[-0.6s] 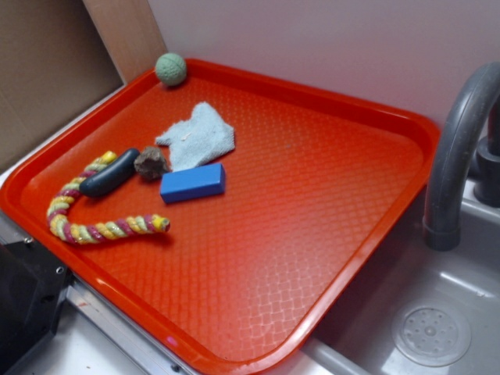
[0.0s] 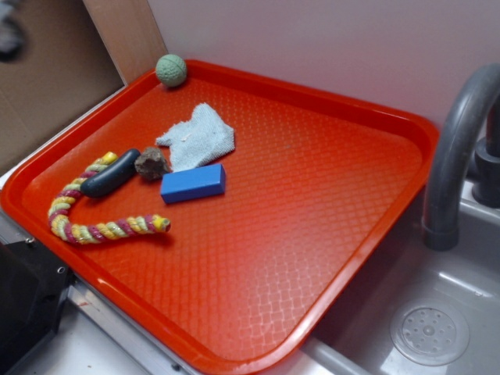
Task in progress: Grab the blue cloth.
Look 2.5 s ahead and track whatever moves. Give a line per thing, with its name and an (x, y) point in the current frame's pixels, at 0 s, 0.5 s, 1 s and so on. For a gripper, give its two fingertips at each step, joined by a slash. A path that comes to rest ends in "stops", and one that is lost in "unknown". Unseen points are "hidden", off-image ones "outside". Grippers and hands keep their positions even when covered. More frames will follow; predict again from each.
light blue cloth: (197, 138) (197, 138) (197, 138) (197, 138) (192, 137) (176, 135)
black robot gripper: outside (123, 102)/(168, 122) (136, 108)/(180, 129) (166, 121)/(211, 142) (185, 130)/(222, 143) (171, 130)/(189, 136)

